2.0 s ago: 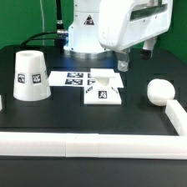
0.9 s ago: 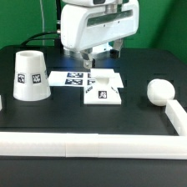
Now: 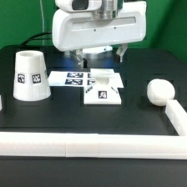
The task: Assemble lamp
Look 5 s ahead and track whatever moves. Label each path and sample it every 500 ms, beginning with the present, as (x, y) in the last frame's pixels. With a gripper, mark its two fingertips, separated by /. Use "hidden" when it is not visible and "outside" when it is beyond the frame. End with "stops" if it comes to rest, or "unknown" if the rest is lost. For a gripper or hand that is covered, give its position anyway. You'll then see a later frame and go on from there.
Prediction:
white lamp base: (103, 89) (103, 89) (103, 89) (103, 89) (103, 89) (103, 89) (107, 92) (123, 104) (145, 118) (157, 123) (159, 124)
gripper: (85, 67)/(114, 63) (85, 66)/(116, 65) (86, 69)/(117, 69) (86, 75)/(116, 74) (90, 76)/(114, 75) (91, 76)/(114, 75) (94, 79)/(118, 78) (108, 92)/(133, 90) (133, 106)/(162, 103) (145, 112)/(176, 109) (143, 112)/(179, 109)

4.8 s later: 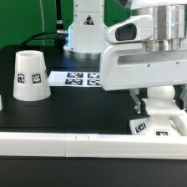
white lamp bulb: (161, 92) (161, 92) (161, 92) (161, 92) (161, 92) (161, 92) (161, 92) (161, 92) (161, 92) (158, 91) (156, 85)
gripper: (145, 111)/(176, 109) (141, 112)/(181, 109) (135, 86)/(171, 83) (143, 81)/(178, 79) (142, 80)/(176, 78) (143, 80)/(176, 79) (143, 83)/(175, 82) (143, 90)/(173, 89) (141, 95)/(172, 95) (144, 96)/(169, 95) (142, 90)/(167, 88)

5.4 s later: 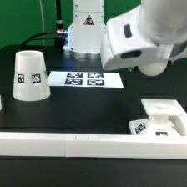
white lamp bulb: (153, 62) (156, 61) (153, 56) (152, 58) (158, 58) (161, 60) (168, 63) (169, 70) (168, 76) (166, 78) (165, 77)
gripper: (138, 68)/(165, 63) (139, 71)/(168, 65) (139, 57)/(170, 52) (136, 63)/(169, 60) (142, 58)/(175, 56) (150, 59)/(182, 57) (153, 61)/(185, 58) (157, 70)/outside (153, 77)/(185, 74) (152, 77)/(183, 75) (148, 77)/(185, 75)

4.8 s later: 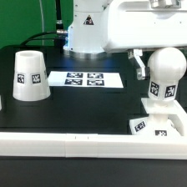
gripper: (150, 77)/(184, 75) (146, 71)/(184, 69) (146, 56)/(185, 55) (146, 62)/(184, 57) (147, 69)/(184, 63) (147, 73)/(183, 66) (150, 72)/(181, 67) (148, 70)/(185, 70) (150, 69)/(184, 74) (157, 68)/(180, 76) (157, 67)/(182, 77)

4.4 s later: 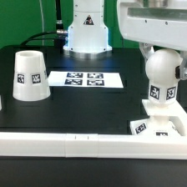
gripper: (156, 68)/(180, 76) (159, 67)/(182, 78) (150, 67)/outside (144, 70)/outside (142, 72)/(184, 67) (151, 76)/(183, 65) (155, 77)/(175, 64) (168, 80)/(166, 66) (174, 81)/(158, 67) (171, 81)/(157, 69) (166, 81)/(161, 69)

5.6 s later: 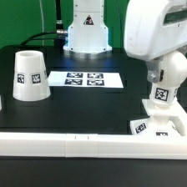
white lamp bulb: (167, 80) (167, 79) (166, 79) (164, 79) stops
gripper: (156, 78)/(176, 71) (150, 76)/(182, 73) (147, 74)/(183, 74) (147, 72)/(183, 77) (157, 70)/(184, 80) (159, 69)/outside (150, 72)/outside (144, 76)/outside (144, 79)/(185, 73) (151, 81)/(177, 71) (155, 83)/(169, 70)

